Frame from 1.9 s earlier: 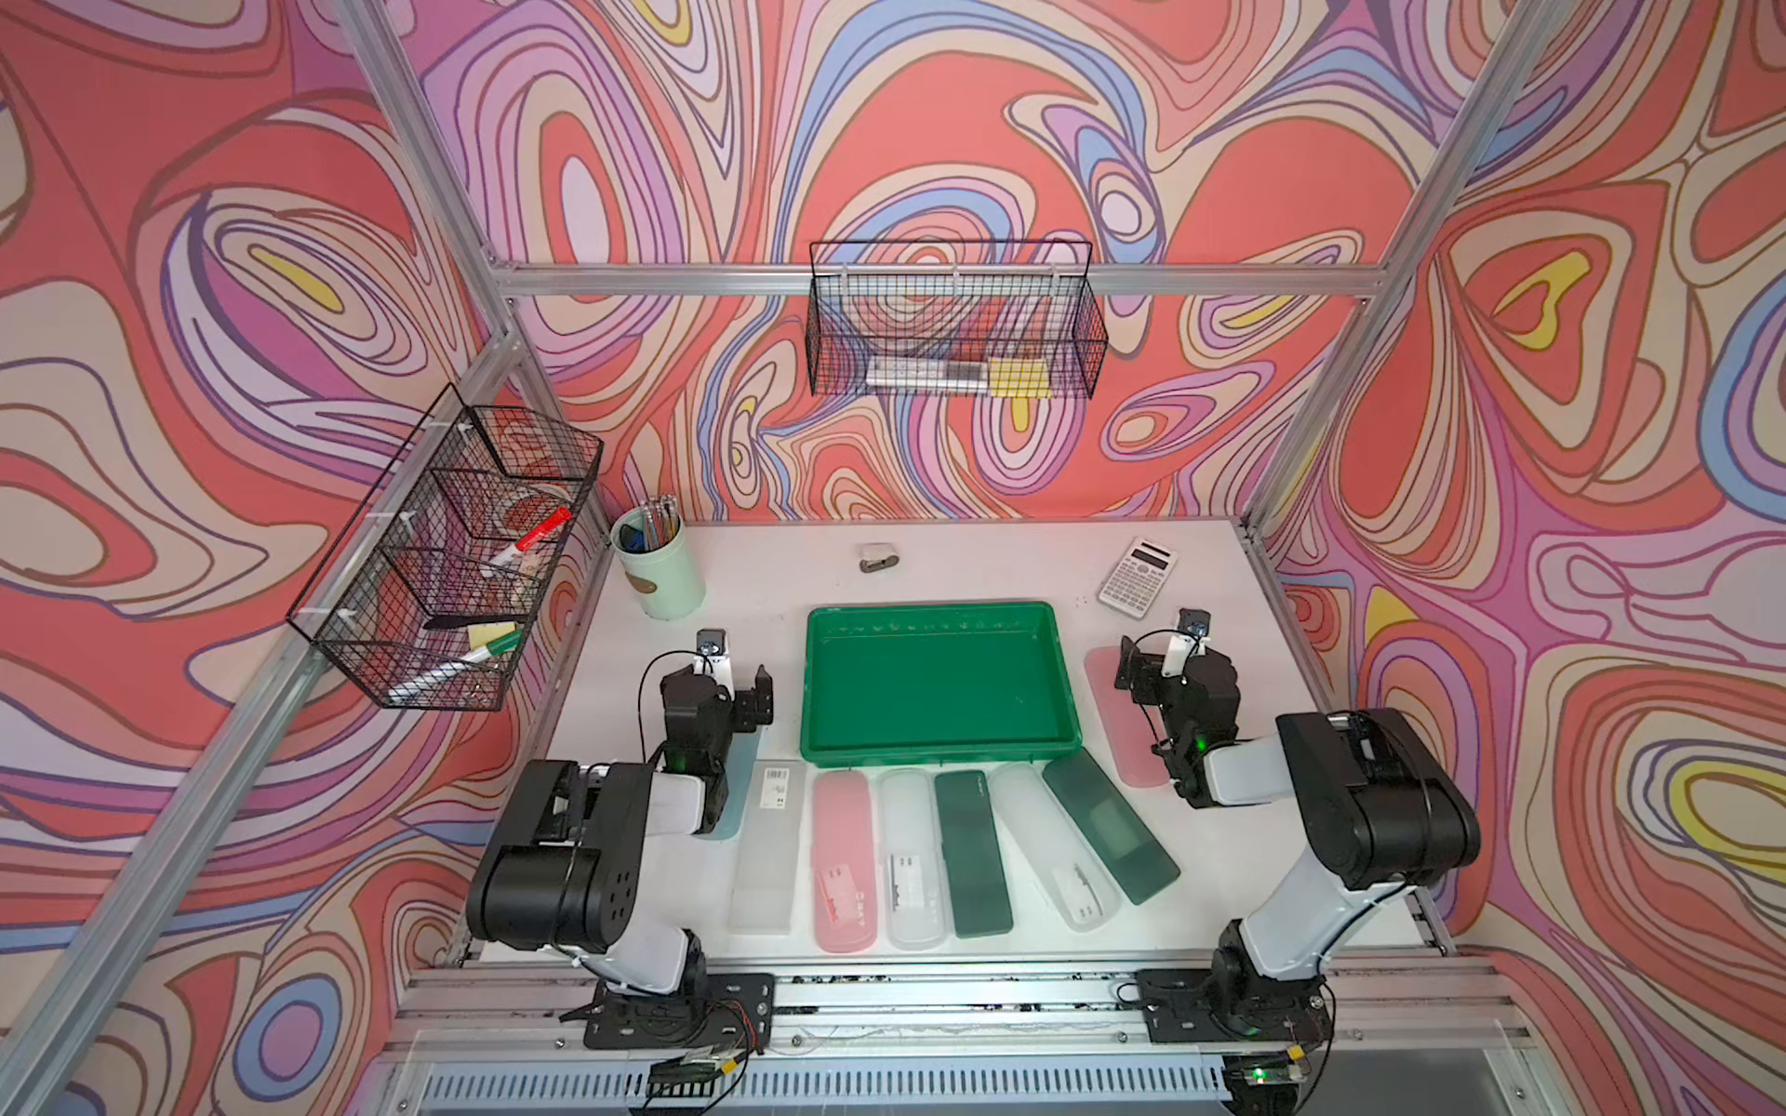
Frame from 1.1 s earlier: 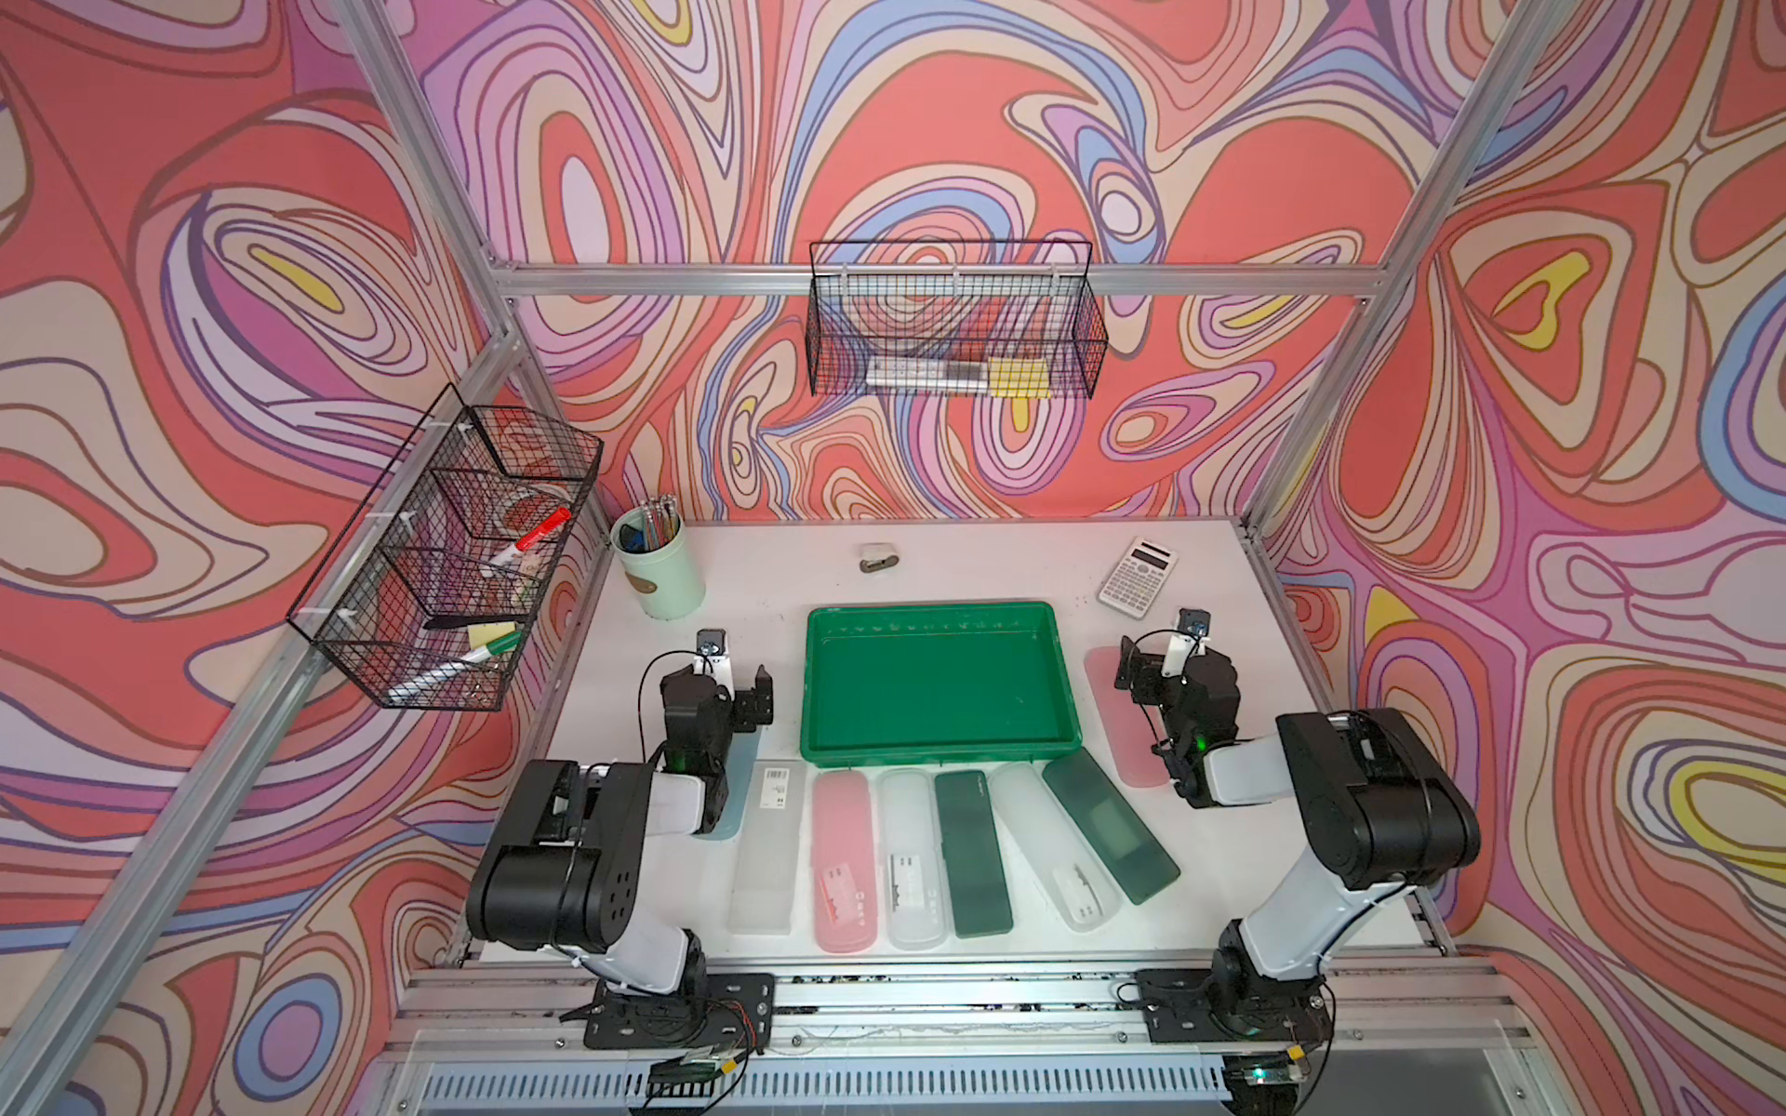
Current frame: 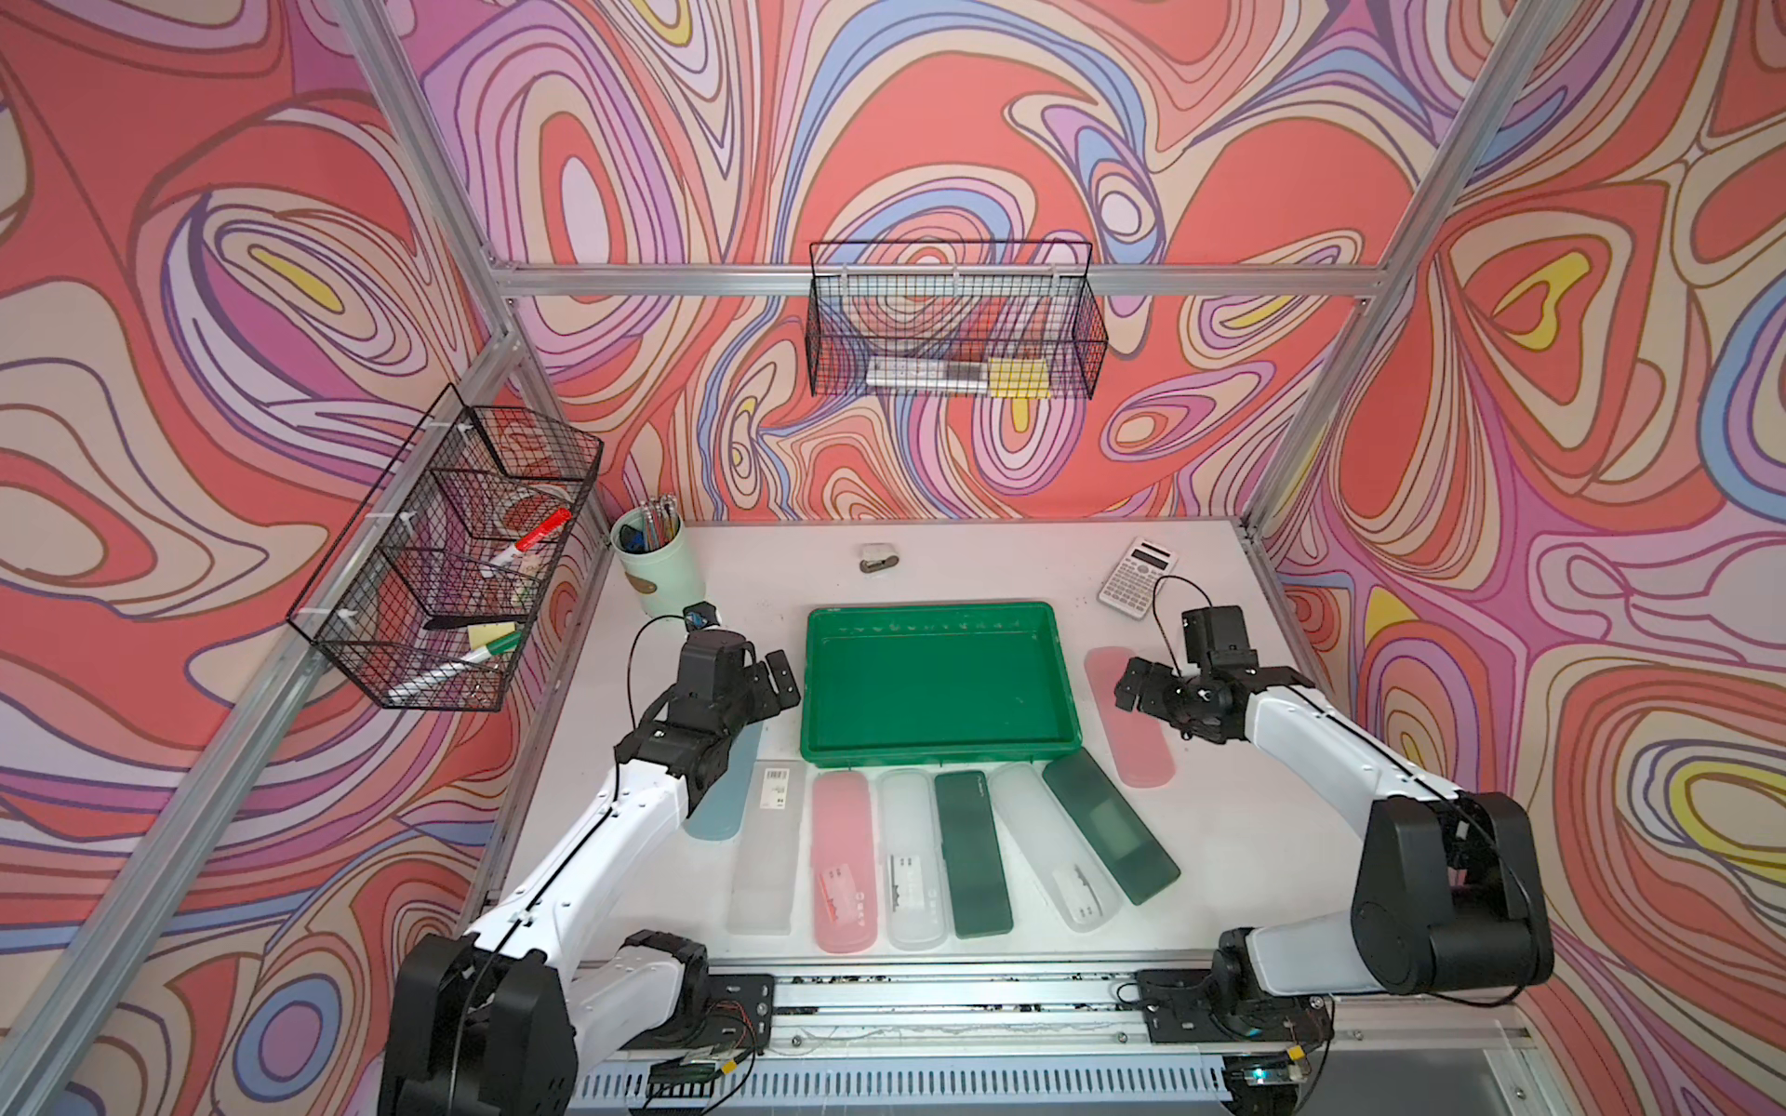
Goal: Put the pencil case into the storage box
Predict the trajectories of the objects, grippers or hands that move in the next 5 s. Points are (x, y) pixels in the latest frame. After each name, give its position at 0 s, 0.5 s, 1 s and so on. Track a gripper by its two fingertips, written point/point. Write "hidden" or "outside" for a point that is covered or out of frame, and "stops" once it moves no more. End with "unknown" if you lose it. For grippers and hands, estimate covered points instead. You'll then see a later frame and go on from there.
pink pencil case: (1127, 714) (1129, 708) (1127, 697) (1127, 693) (1129, 690) (1132, 682) (1136, 661) (1041, 661) (1021, 676) stops
left gripper: (779, 656)/(798, 695) (802, 659)/(817, 698) (821, 661)/(832, 700) (829, 659)/(838, 700) (830, 658)/(838, 702) (824, 658)/(834, 703) (826, 650)/(837, 695) (834, 642)/(843, 689) stops
right gripper: (1116, 695)/(1139, 664) (1109, 706)/(1154, 698) (1100, 712)/(1164, 723) (1102, 724)/(1164, 733) (1102, 727)/(1164, 733) (1102, 724)/(1165, 728) (1105, 703)/(1169, 706) (1016, 697)/(1077, 700) (991, 720)/(1053, 722) (983, 723)/(1049, 728) (982, 686)/(1047, 692)

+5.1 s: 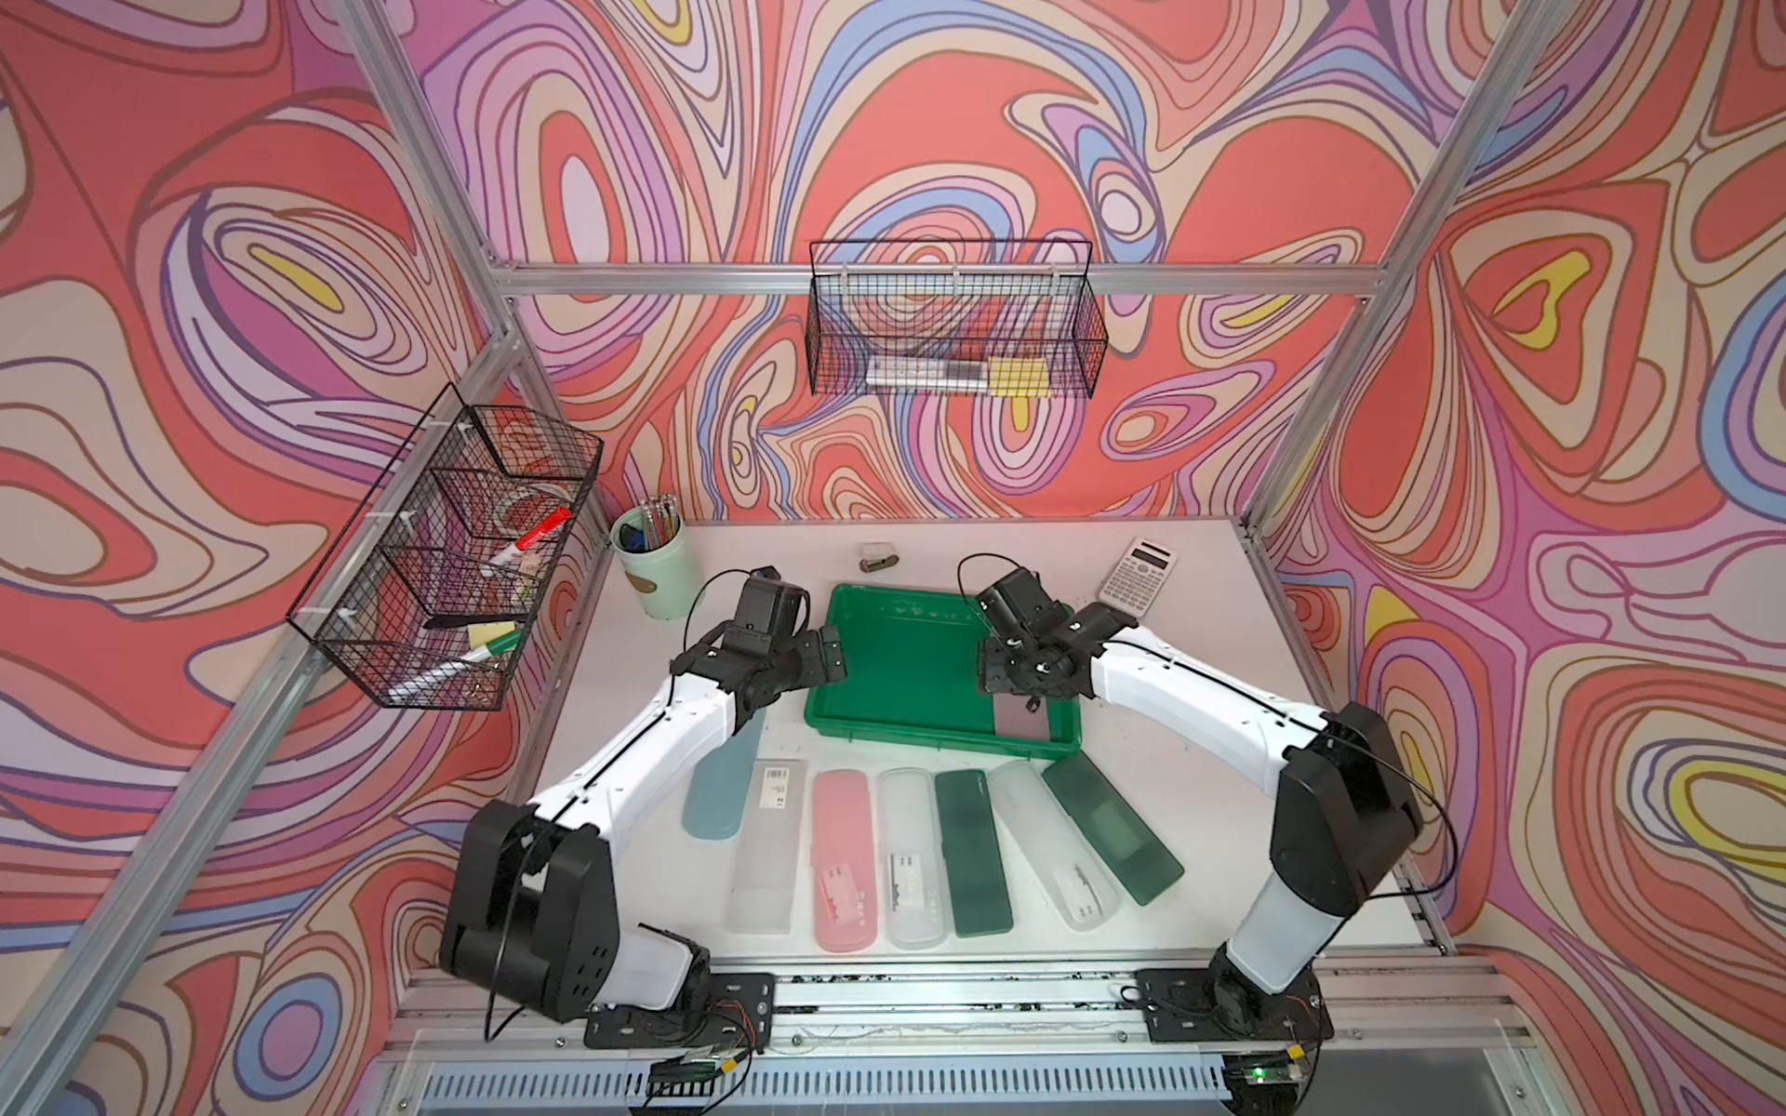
left gripper: (834, 633)/(843, 678) (851, 643)/(857, 678) (857, 675)/(865, 709) (849, 673)/(857, 711) (841, 670)/(849, 714) (836, 683)/(846, 729) (834, 694)/(845, 741) stops
right gripper: (982, 681)/(1046, 686) (947, 692)/(1002, 698) (964, 697)/(1014, 705) (973, 679)/(1024, 688) (1029, 699)/(1071, 707) (1063, 787)/(1118, 787) (1069, 822)/(1138, 827) (1066, 828)/(1139, 834) (1066, 834)/(1133, 839) (1069, 842)/(1141, 848) (1087, 835)/(1157, 846)

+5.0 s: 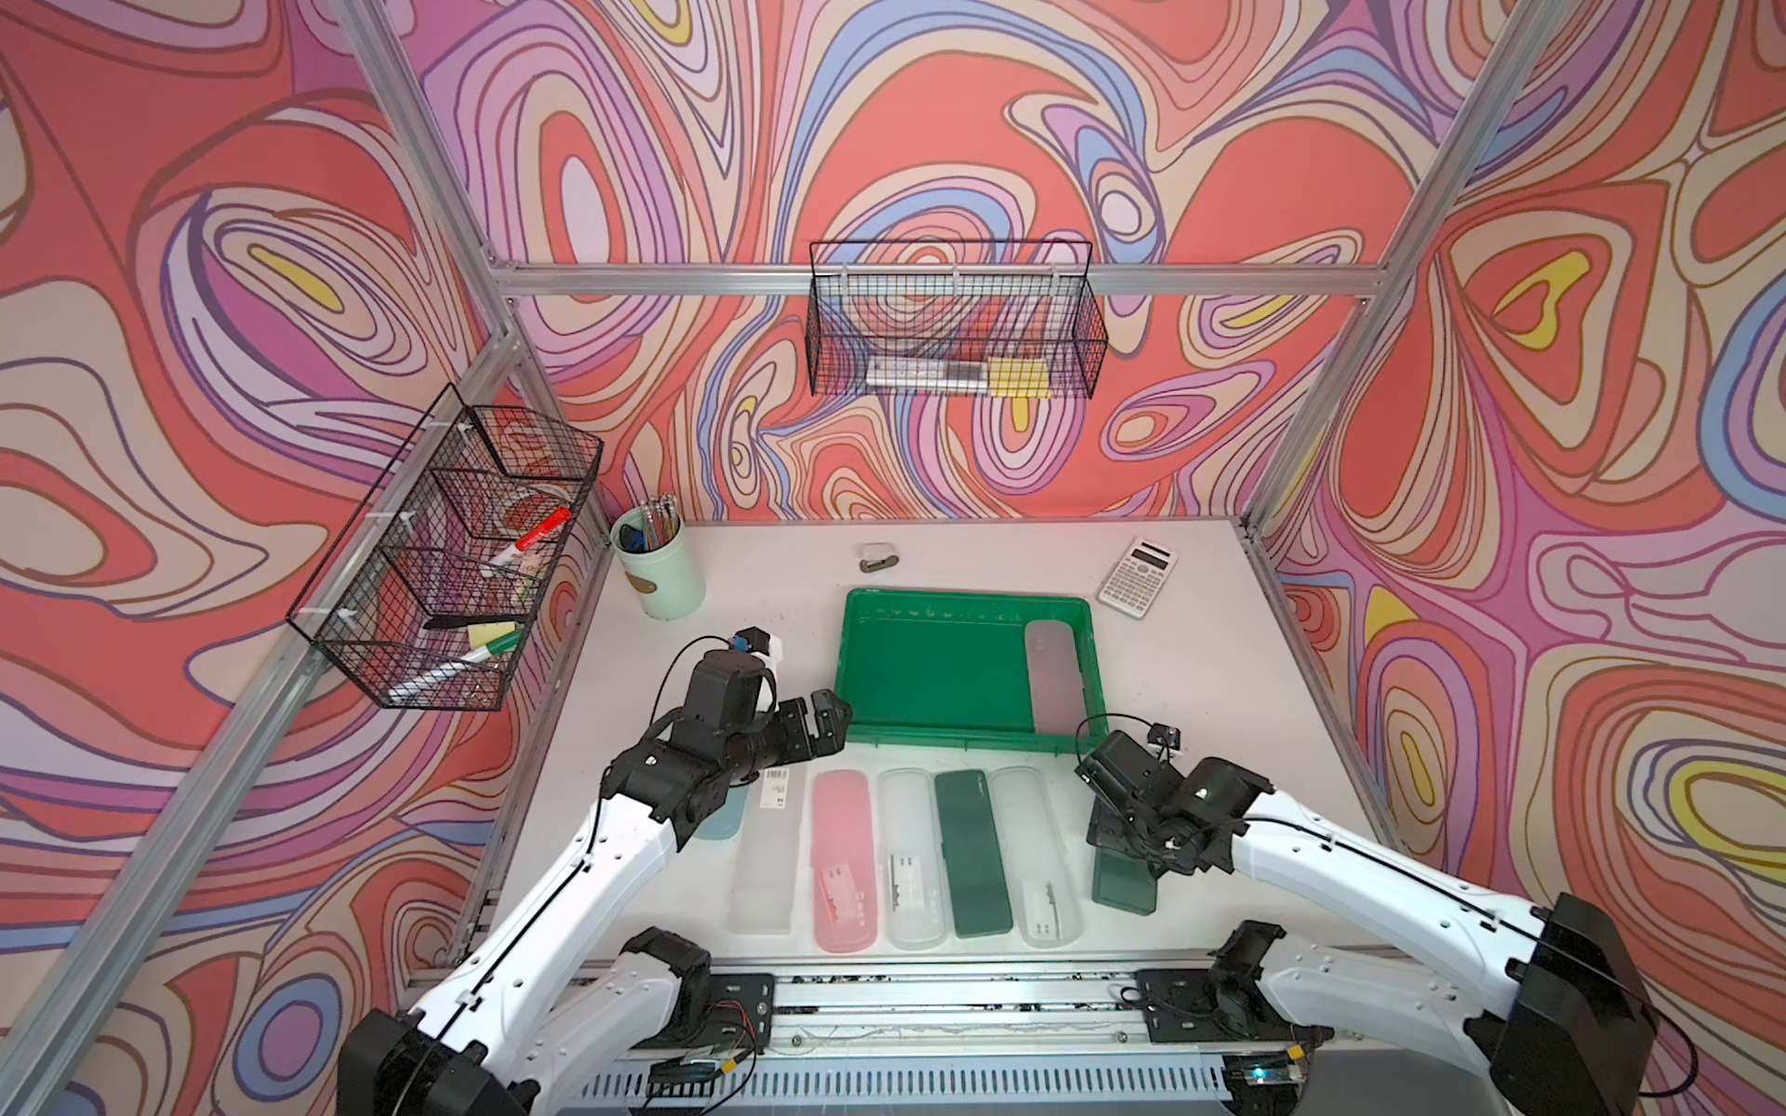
dark green pencil case: (1125, 831) (1125, 784) (1043, 684) (1007, 655) (1002, 672) stops
left gripper: (834, 692)/(845, 745) (851, 656)/(860, 706) (865, 630)/(871, 676) (871, 625)/(876, 669) (871, 633)/(876, 678) (866, 646)/(871, 689) (862, 659)/(867, 701) (861, 666)/(866, 708) (860, 674)/(865, 716) (863, 659)/(869, 700) (868, 640)/(873, 679)
right gripper: (1088, 834)/(1158, 845) (1086, 790)/(1158, 801) (1010, 690)/(1076, 695) (977, 663)/(1040, 665) (974, 684)/(1032, 686) (963, 669)/(1028, 673) (955, 658)/(1021, 664) (956, 665)/(1018, 670) (957, 671)/(1016, 677) (962, 676)/(1018, 681) (968, 681)/(1020, 684)

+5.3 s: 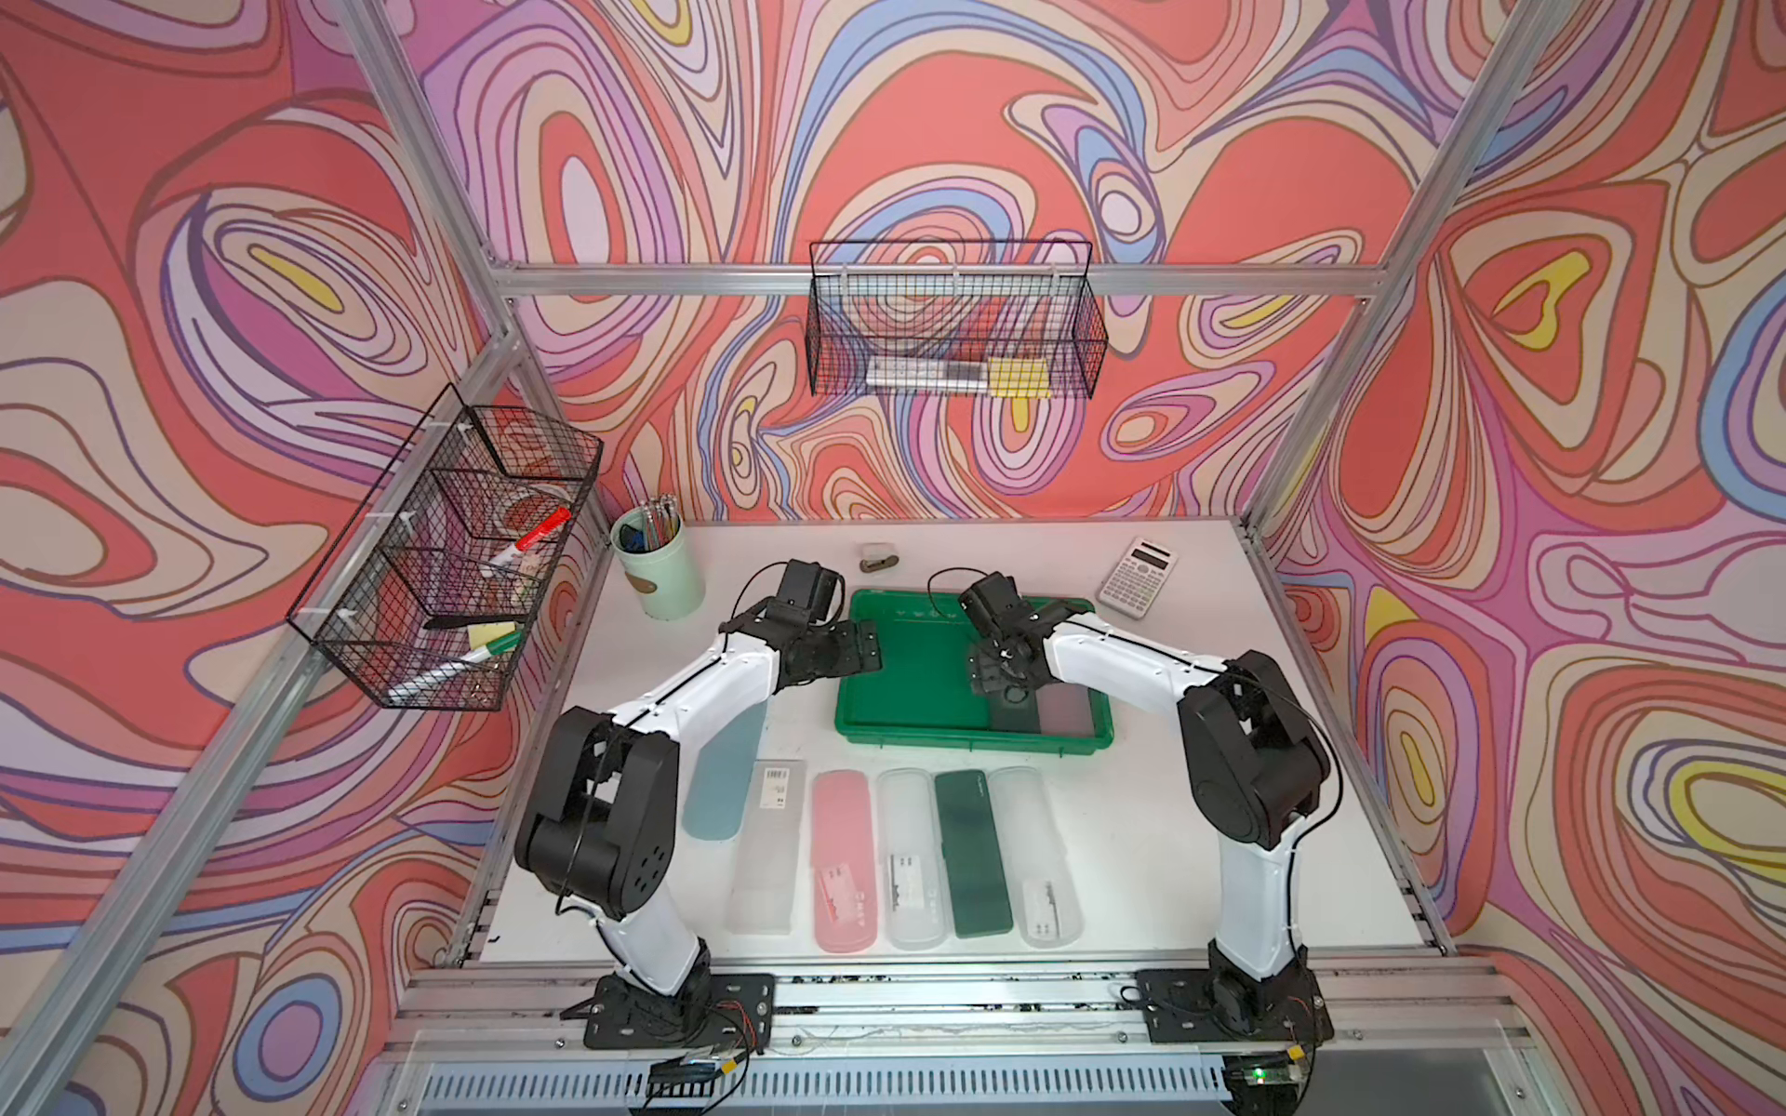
left gripper: (871, 628)/(876, 667) (857, 647)/(862, 686) (854, 678)/(860, 717) (848, 670)/(857, 717) (848, 660)/(859, 710) (848, 658)/(860, 709) (848, 658)/(860, 709) (846, 666)/(857, 716) (843, 674)/(854, 724) (837, 675)/(850, 725) (833, 660)/(847, 712)
right gripper: (971, 684)/(1021, 686) (994, 672)/(1044, 678) (1019, 725)/(1061, 731) (1010, 817)/(1066, 820) (1006, 848)/(1071, 848) (1010, 853)/(1078, 853) (1016, 851)/(1086, 851) (1012, 857)/(1084, 856) (1008, 864)/(1083, 861) (1007, 880)/(1085, 875) (1004, 881)/(1082, 875)

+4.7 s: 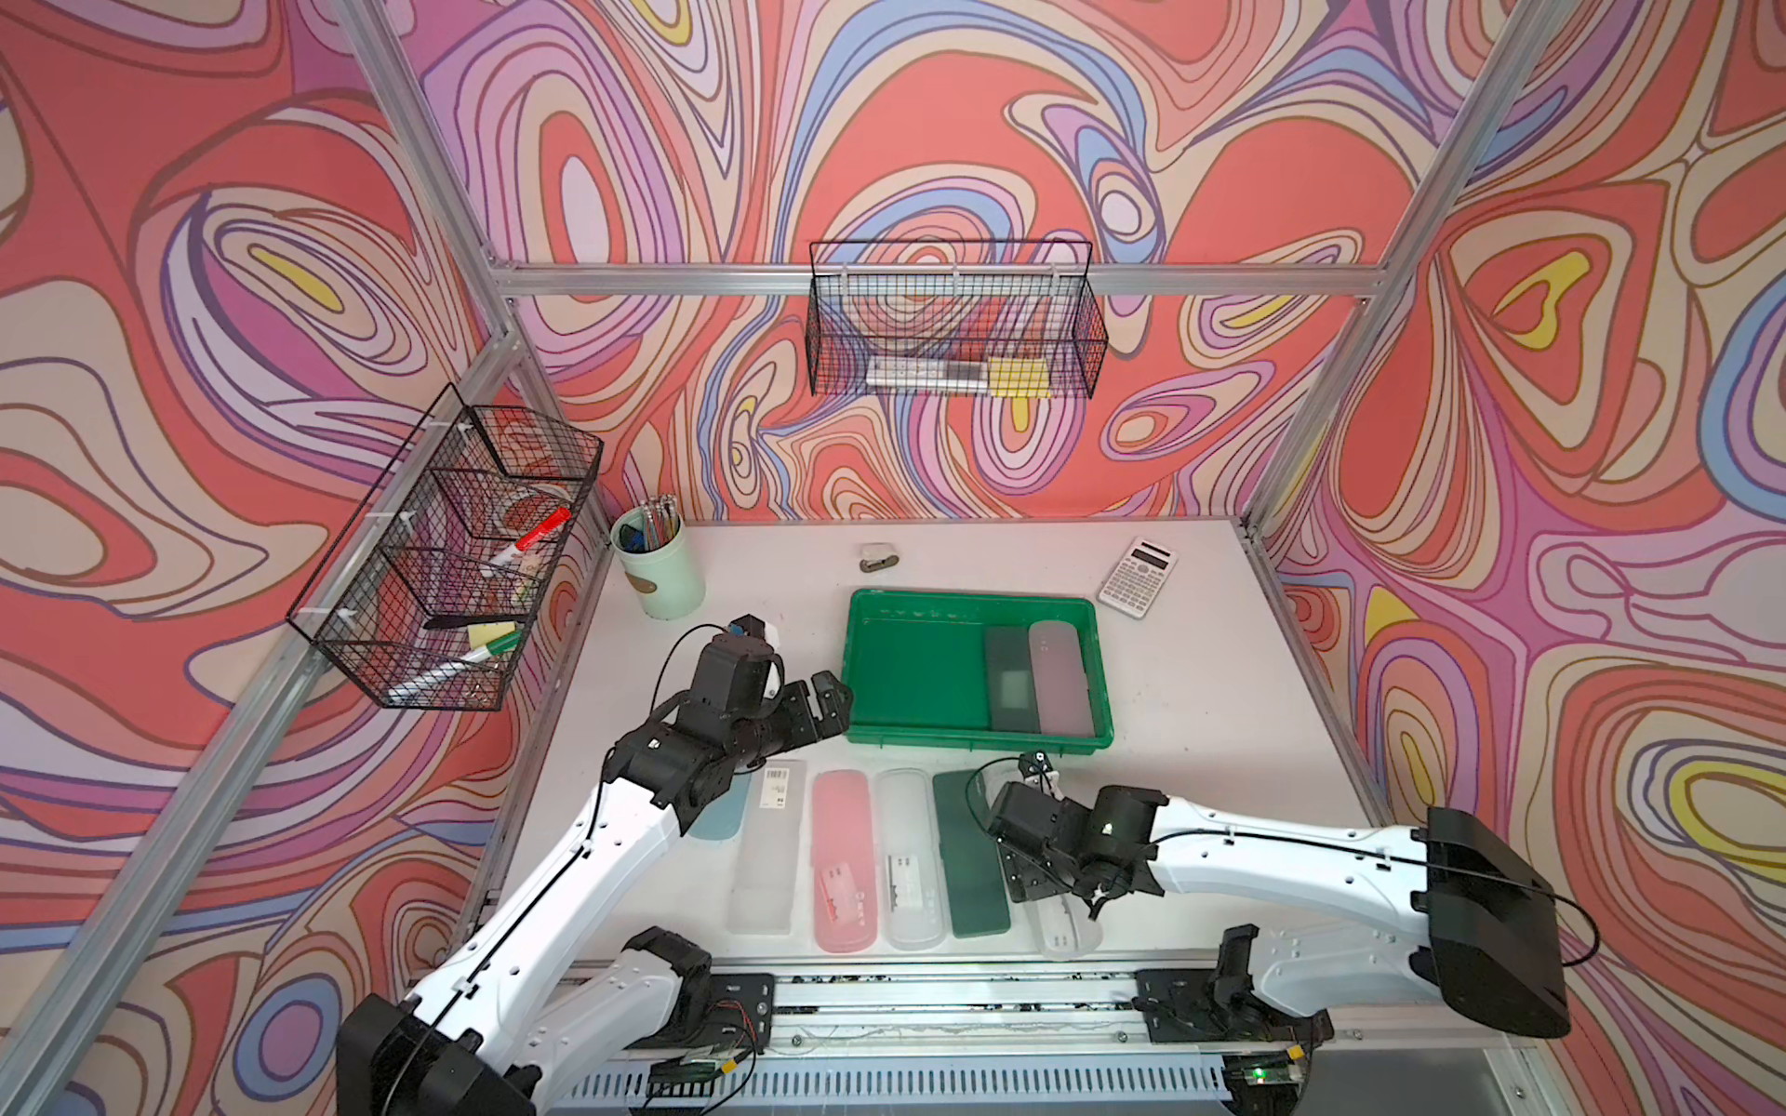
translucent white pencil case: (1052, 862) (1044, 851) (985, 728) (971, 672) (954, 661) (954, 666) (954, 667) (954, 664) (954, 662) (946, 661) (934, 659)
left gripper: (834, 675)/(848, 725) (832, 650)/(845, 703) (865, 605)/(874, 656) (871, 628)/(876, 672) (865, 644)/(871, 689) (867, 656)/(873, 698) stops
right gripper: (1007, 887)/(1086, 882) (1002, 876)/(1080, 870) (954, 745)/(1024, 742) (941, 670)/(1002, 670) (921, 658)/(985, 658) (921, 665)/(985, 668) (917, 671)/(983, 673) (922, 658)/(985, 661) (943, 652)/(979, 665) (941, 656)/(966, 670) (938, 652)/(962, 666)

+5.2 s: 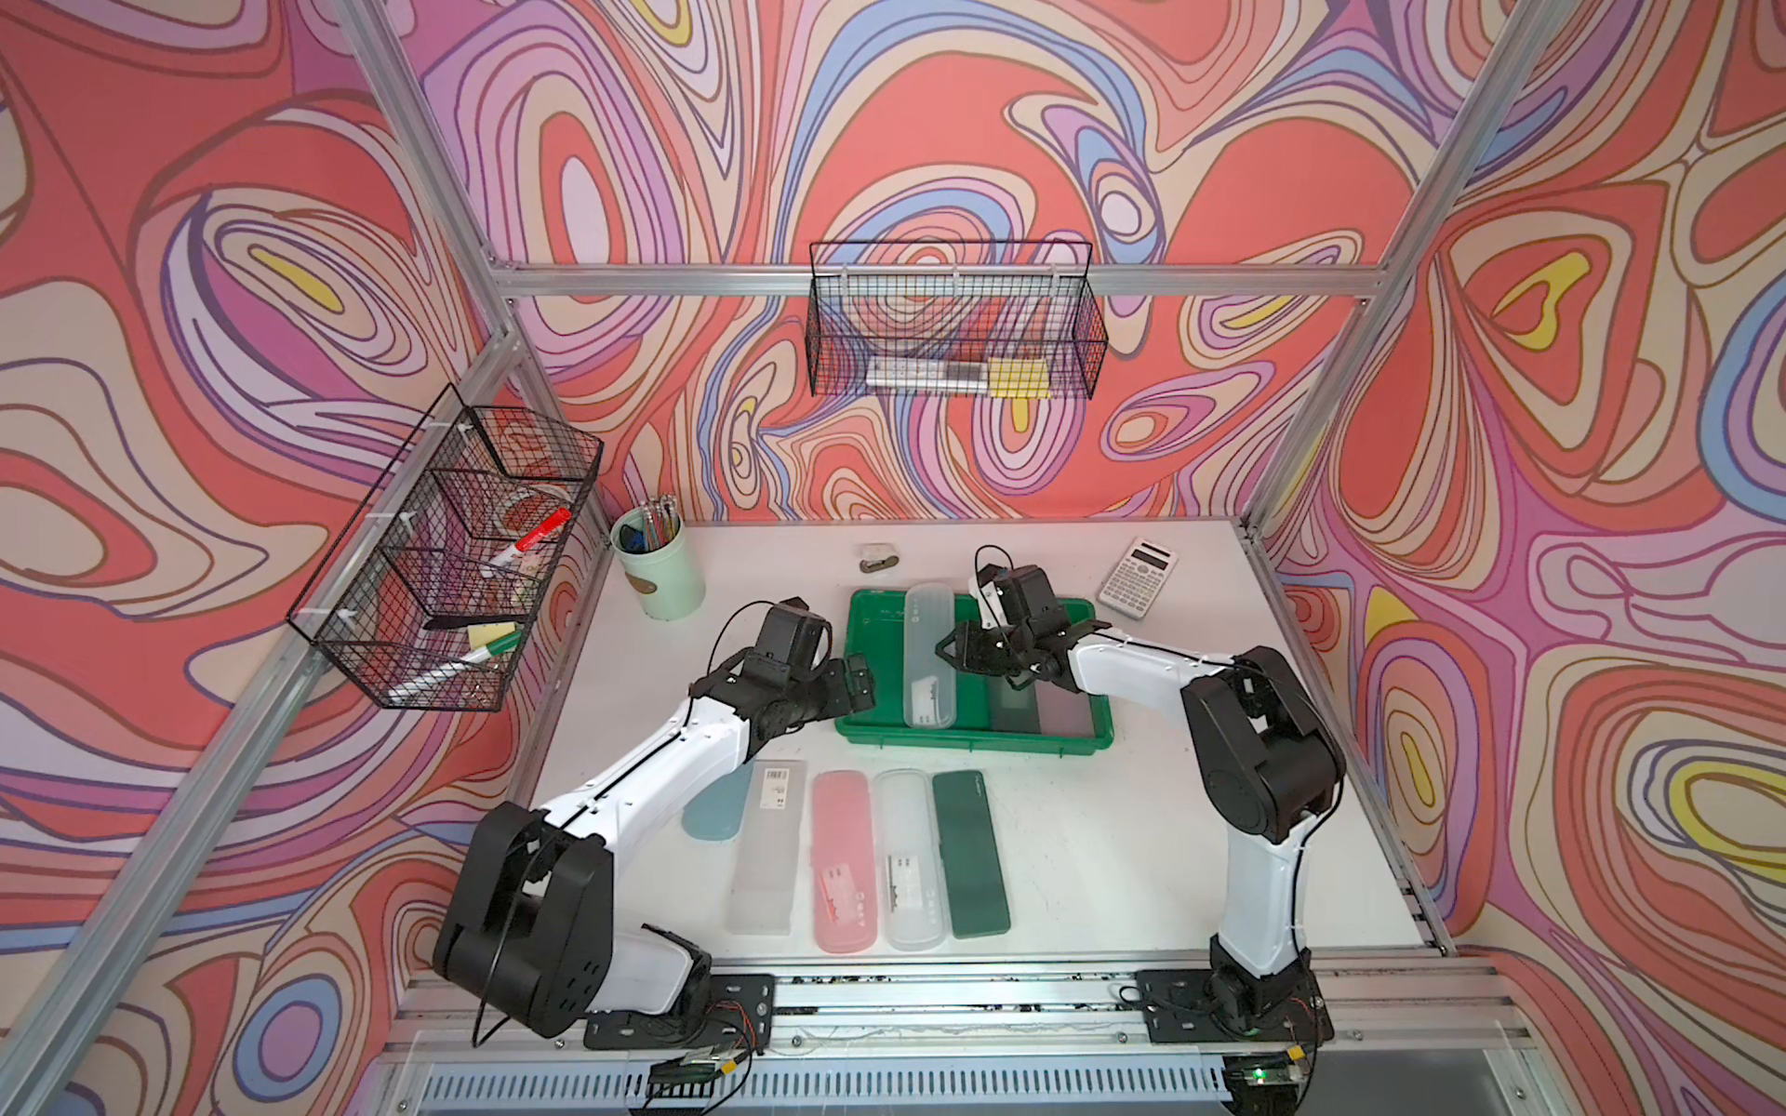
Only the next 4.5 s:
translucent white pencil case: (929, 658) (941, 672) (941, 672) (944, 672) (948, 673) (961, 674) (971, 676) (980, 677) stops
right gripper: (938, 650)/(960, 664) (968, 658)/(988, 672) (926, 638)/(953, 654) (894, 656)/(925, 669) (899, 662)/(934, 670) (913, 677)/(943, 686) (929, 690)/(960, 699) (946, 700)/(983, 710) (962, 724)/(1003, 733) (976, 770)/(1020, 773)

